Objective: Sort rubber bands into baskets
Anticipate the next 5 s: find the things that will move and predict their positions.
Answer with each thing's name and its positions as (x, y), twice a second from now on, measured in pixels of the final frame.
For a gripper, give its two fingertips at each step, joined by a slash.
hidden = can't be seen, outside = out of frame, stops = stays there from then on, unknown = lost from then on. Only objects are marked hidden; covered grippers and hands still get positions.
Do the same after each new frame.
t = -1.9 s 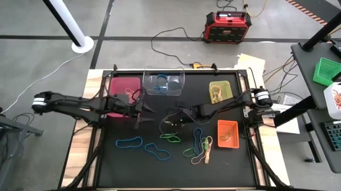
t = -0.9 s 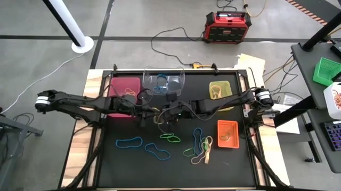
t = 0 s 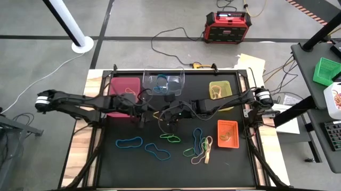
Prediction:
yellow rubber band: (156, 115) (157, 114) (137, 101) (130, 95) stops
yellow rubber band: (161, 118) (161, 116) (172, 115) (174, 114) (173, 116) (175, 117) (175, 117) (172, 118) (163, 119) (158, 121) (149, 116)
left gripper: (158, 113)/(158, 115) (158, 114)/(158, 116) (138, 101)/(137, 103) (130, 95)/(129, 99) (135, 96)/(133, 102) (146, 103)/(145, 111) (153, 108)/(152, 116) (155, 109)/(155, 117) (160, 114)/(159, 121) (160, 117)/(160, 120) (150, 113)/(149, 114)
right gripper: (160, 115)/(160, 117) (160, 115)/(160, 116) (170, 112)/(170, 114) (174, 112)/(174, 113) (174, 113)/(174, 114) (177, 114)/(177, 115) (177, 115)/(177, 116) (172, 116)/(172, 118) (163, 116)/(163, 118) (160, 115)/(161, 119) (163, 112)/(164, 118)

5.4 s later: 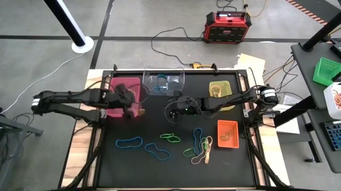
yellow rubber band: (140, 111) (129, 96) (128, 97) (126, 99) hidden hidden hidden hidden hidden hidden hidden
green rubber band: (167, 136) (167, 136) (167, 136) (167, 136) (168, 136) (175, 132) hidden hidden hidden (225, 137) (225, 137)
green rubber band: (174, 139) (174, 139) (174, 139) (174, 139) (175, 139) (180, 134) (181, 129) stops
left gripper: (140, 108)/(139, 109) (128, 97)/(127, 98) (131, 95)/(128, 99) (135, 94)/(131, 102) (139, 97)/(136, 105) (139, 98)/(137, 106) (142, 99)/(138, 107) (144, 100)/(141, 107) (147, 99)/(145, 107) stops
right gripper: (166, 109)/(168, 117) (170, 113)/(172, 120) (171, 124)/(173, 131) (170, 132)/(172, 138) (170, 134)/(172, 138) (178, 131)/(178, 133) (205, 133)/(206, 134) (213, 135)/(214, 137) (201, 135)/(203, 137) (191, 126)/(193, 129) (182, 106)/(183, 108)

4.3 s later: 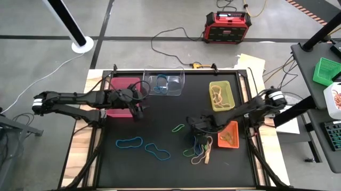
green rubber band: (178, 128) (178, 128) (178, 128) (178, 128) (178, 128) (178, 128) (178, 128) (178, 128) (180, 128) hidden (227, 139)
blue rubber band: (197, 142) hidden hidden hidden (165, 72) (168, 76) (172, 78) stops
left gripper: (148, 99)/(147, 107) (145, 99)/(145, 107) (143, 99)/(143, 107) (140, 98)/(141, 107) (140, 99)/(141, 108) (140, 100)/(141, 109) (142, 105)/(143, 113) (148, 112)/(148, 120) (151, 115)/(152, 123) stops
right gripper: (194, 135)/(197, 137) (185, 114)/(187, 116) (177, 93)/(178, 95) (168, 73)/(168, 74) (166, 68)/(166, 69) (169, 69)/(168, 74) (171, 100)/(171, 107) (174, 122)/(177, 129) (179, 127)/(181, 130) (214, 134)/(215, 135) (218, 135)/(221, 139)

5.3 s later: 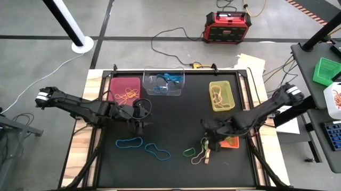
beige rubber band: (207, 152) (207, 152) (206, 144) (201, 118) (224, 99) (224, 99) hidden hidden hidden (225, 98) (225, 98)
blue rubber band: (158, 152) (158, 152) (158, 152) (158, 152) (158, 152) (158, 152) (158, 152) (158, 152) (159, 130) (160, 94) (161, 80)
left gripper: (151, 116)/(153, 124) (152, 116)/(153, 124) (152, 116)/(154, 124) (153, 116)/(156, 124) (153, 116)/(156, 124) (152, 125)/(151, 133) (155, 140)/(150, 147) (153, 147)/(151, 150) (157, 124)/(156, 126) (158, 89)/(157, 90) (160, 75)/(157, 78)
right gripper: (207, 136)/(212, 142) (206, 143)/(209, 146) (204, 140)/(206, 141) (210, 105)/(211, 107) (218, 93)/(219, 98) (210, 96)/(211, 103) (200, 103)/(201, 111) (199, 106)/(201, 114) (197, 106)/(199, 114) (193, 108)/(195, 115) (192, 115)/(194, 122)

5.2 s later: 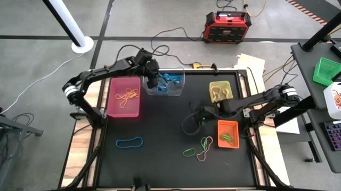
blue rubber band: (129, 143) (129, 143) (129, 143) (129, 143) (129, 143) (129, 143) (139, 137) (156, 127) (161, 81) (161, 84) (158, 84)
left gripper: (161, 76)/(157, 80) (158, 86)/(156, 93) (154, 101)/(153, 110) (150, 116)/(150, 125) (144, 128)/(141, 136) (139, 139)/(137, 144) (146, 136)/(144, 139) (158, 123)/(157, 125) (161, 75)/(160, 77) (164, 76)/(159, 80) (161, 78)/(156, 83)
right gripper: (193, 119)/(196, 126) (185, 146)/(189, 152) (186, 149)/(189, 153) (191, 150)/(193, 152) (213, 141)/(214, 143) (223, 136)/(224, 138) (221, 135)/(224, 139) (216, 135)/(220, 141) (208, 137)/(213, 143) stops

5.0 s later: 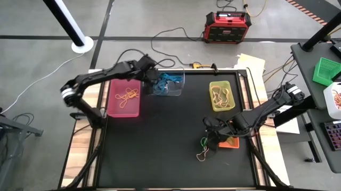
green rubber band: (204, 144) hidden hidden hidden hidden hidden (227, 135) stops
beige rubber band: (205, 149) (205, 149) (205, 149) (205, 149) (205, 149) (205, 149) (205, 144) (202, 118) (200, 93) (216, 98) (220, 99)
left gripper: (161, 78)/(156, 83) (150, 103)/(148, 110) (146, 122)/(145, 130) (147, 122)/(146, 131) (147, 121)/(147, 129) (148, 120)/(147, 128) (148, 120)/(148, 128) (148, 119)/(148, 128) (149, 118)/(149, 127) (149, 118)/(149, 127) (141, 113)/(143, 122)
right gripper: (206, 137)/(210, 143) (201, 139)/(205, 144) (201, 140)/(204, 145) (203, 141)/(204, 142) (207, 137)/(209, 138) (220, 134)/(223, 136) (205, 132)/(209, 137) (203, 113)/(206, 116) (201, 93)/(202, 95) (214, 94)/(216, 99) (202, 94)/(202, 102)

